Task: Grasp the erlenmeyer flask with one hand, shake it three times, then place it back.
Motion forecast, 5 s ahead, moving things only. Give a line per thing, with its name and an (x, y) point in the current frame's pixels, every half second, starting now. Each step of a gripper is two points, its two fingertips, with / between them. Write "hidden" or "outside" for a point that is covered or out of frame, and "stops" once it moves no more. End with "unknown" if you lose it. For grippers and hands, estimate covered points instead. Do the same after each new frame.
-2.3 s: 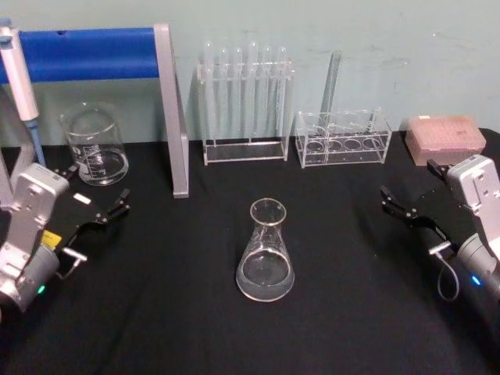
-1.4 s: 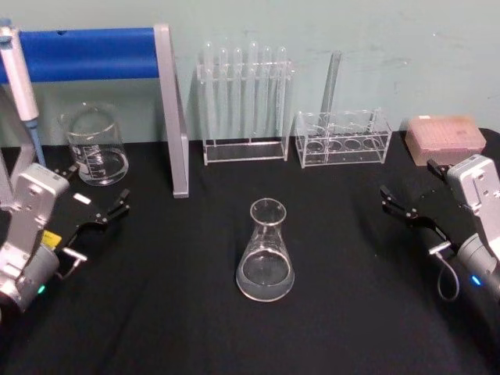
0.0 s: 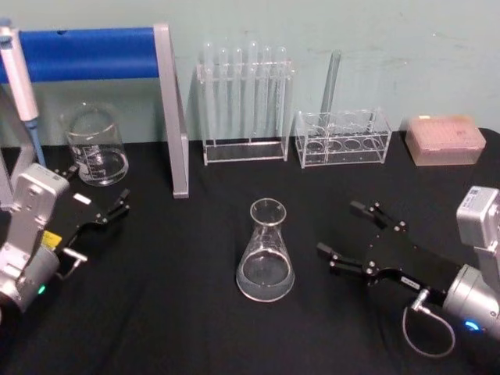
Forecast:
glass erlenmeyer flask: (266, 252) (266, 252) (266, 252) (266, 252) (266, 252) (266, 252) (266, 252) (266, 252) (265, 252) (264, 241) (289, 197)
robot's right gripper: (323, 248)/(355, 208) (295, 266)/(322, 225) (273, 260)/(299, 220) (259, 243)/(286, 206) (251, 244)/(278, 207) (251, 243)/(278, 206) (251, 242)/(278, 206) (256, 234)/(272, 213) (258, 232)/(270, 215) (257, 227)/(269, 210) (285, 168)/(303, 156)

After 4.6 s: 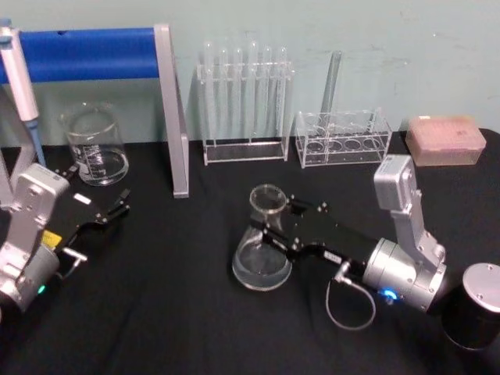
glass erlenmeyer flask: (263, 239) (295, 187) (340, 173) (315, 179) (290, 183) (262, 186) (285, 182) (342, 173) (275, 183) (233, 188) (328, 170)
robot's right gripper: (257, 219)/(271, 202) (296, 160)/(315, 149) (341, 146)/(363, 138) (335, 150)/(357, 141) (258, 165)/(278, 153) (220, 174)/(238, 160) (315, 145)/(337, 137) (365, 144)/(388, 138) (271, 155)/(292, 144) (227, 162)/(247, 149) (327, 142)/(349, 134)

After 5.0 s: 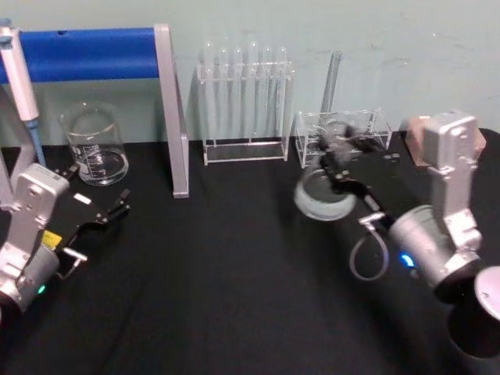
glass erlenmeyer flask: (328, 170) (371, 170) (358, 171) (344, 172) (330, 173) (377, 178) (295, 191) (267, 199) (267, 204) (264, 216) (262, 227)
robot's right gripper: (327, 142)/(349, 134) (372, 143)/(396, 137) (272, 156)/(293, 145) (236, 164)/(256, 151) (327, 146)/(349, 138) (379, 151)/(402, 145) (295, 164)/(316, 154) (261, 174)/(280, 162) (262, 176)/(281, 164) (262, 181)/(280, 168) (255, 205)/(271, 190)

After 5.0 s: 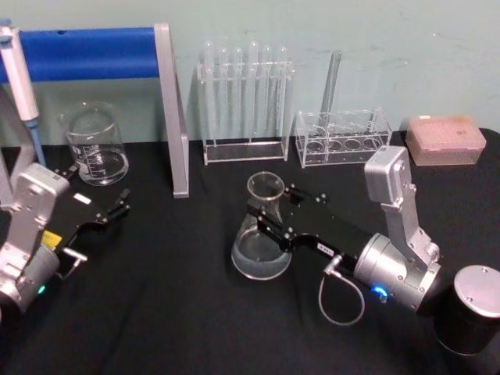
glass erlenmeyer flask: (262, 227) (258, 241) (255, 253) (255, 255) stops
robot's right gripper: (255, 205)/(271, 190) (251, 224)/(265, 207) (248, 231)/(262, 215) (248, 233)/(261, 217) (248, 235)/(261, 219) (248, 236)/(261, 220) (248, 236)/(261, 220) (247, 240)/(261, 222) (242, 247)/(267, 214) stops

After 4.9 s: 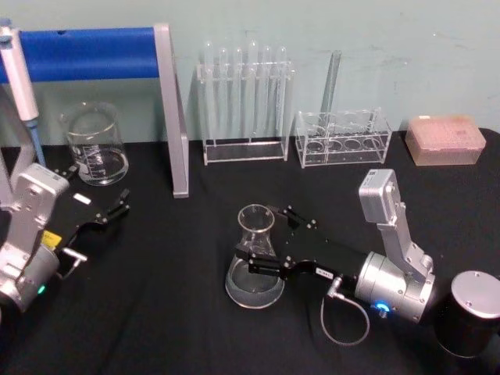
robot's right gripper: (242, 249)/(270, 212) (258, 260)/(286, 221) (306, 238)/(341, 208) (332, 184)/(374, 171) (329, 182)/(372, 169) (323, 181)/(365, 169) stops

